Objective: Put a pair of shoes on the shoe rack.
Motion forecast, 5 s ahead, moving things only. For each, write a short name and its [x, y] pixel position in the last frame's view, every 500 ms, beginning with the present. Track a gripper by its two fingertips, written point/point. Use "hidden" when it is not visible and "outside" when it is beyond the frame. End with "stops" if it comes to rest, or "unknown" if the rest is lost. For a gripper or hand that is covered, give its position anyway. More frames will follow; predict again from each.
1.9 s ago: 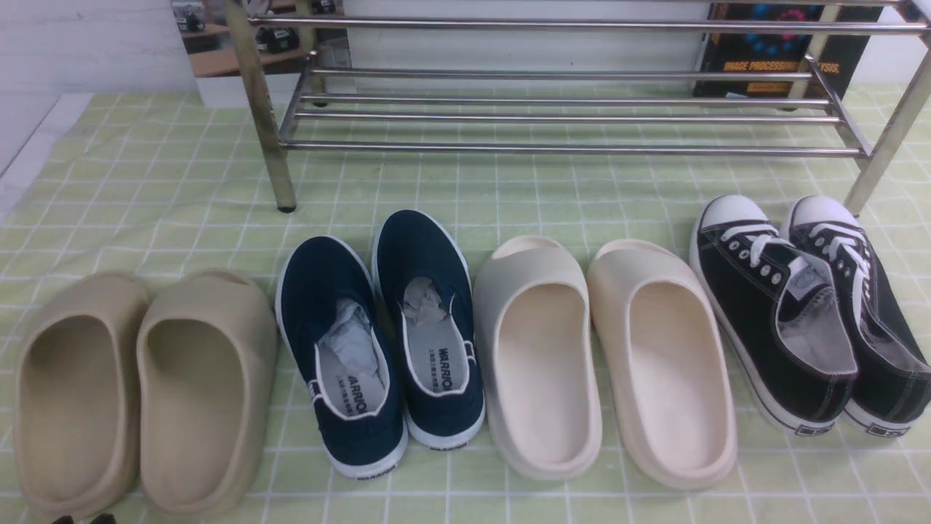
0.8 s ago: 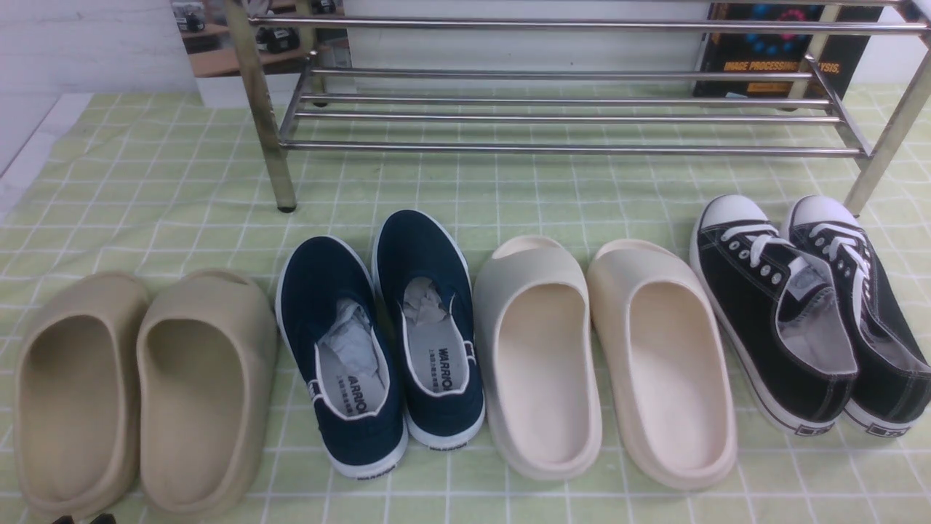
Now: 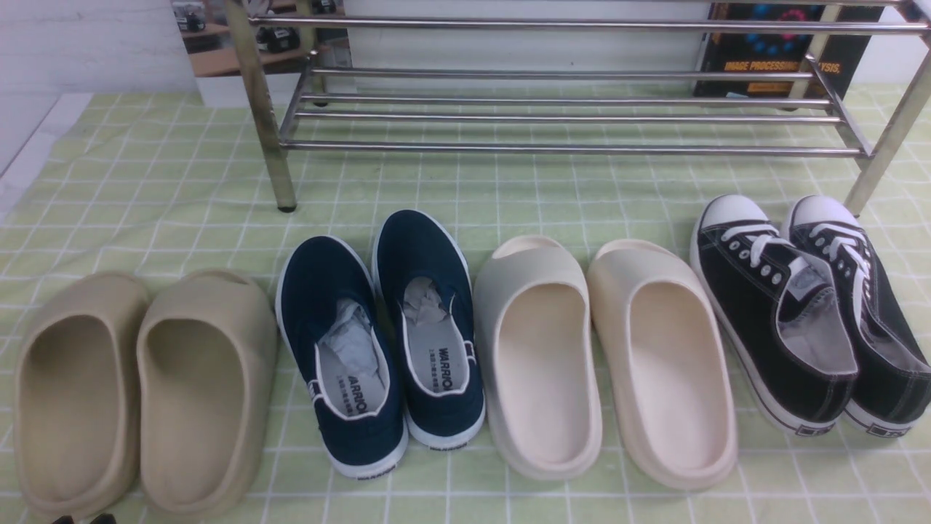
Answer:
black lace-up sneaker: [772, 314] [772, 314] [772, 314] [772, 314] [789, 264] [731, 162] [685, 107] [676, 100] stops
black lace-up sneaker: [857, 316] [857, 316] [857, 316] [857, 316] [857, 316] [857, 316] [857, 316] [857, 316] [857, 316] [871, 274] [830, 200]
robot's right gripper: outside outside [833, 328]/[857, 324] [743, 339]/[789, 330] [762, 310]/[764, 310] [700, 173]/[702, 173] [652, 108]/[666, 106] [732, 87]/[802, 73] [819, 307]/[885, 303] [851, 273]/[867, 271] [772, 150]/[785, 149]

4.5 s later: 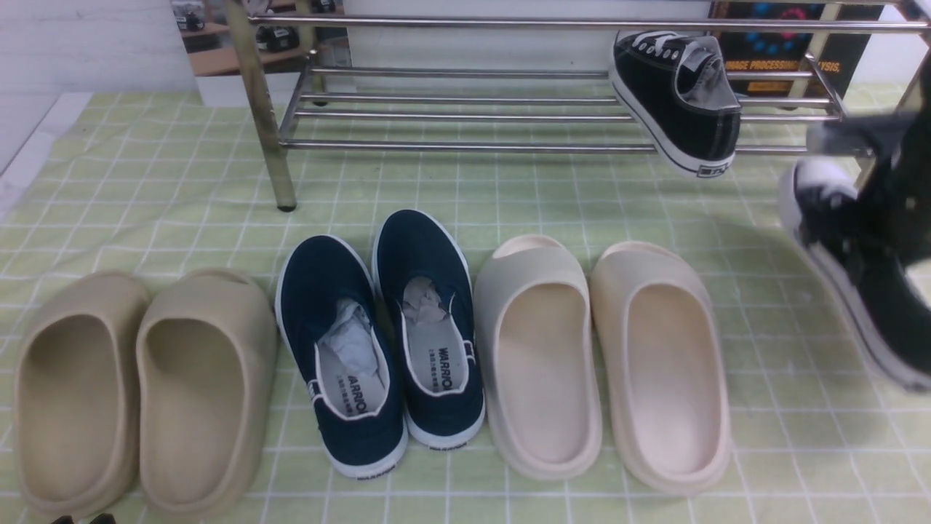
black lace-up sneaker: [871, 274] [830, 200] [789, 127] [774, 99] [777, 103] [781, 106] [778, 106] [774, 106] [770, 107] stops
robot's right gripper: [851, 273]/[867, 271] [772, 150]/[785, 149] [748, 97]/[765, 96] [739, 117]/[798, 113] [764, 95]/[813, 88] [786, 90]/[811, 85] [775, 104]/[828, 100] [798, 137]/[856, 125] [805, 139]/[821, 135] [793, 115]/[819, 113] [799, 82]/[863, 77]

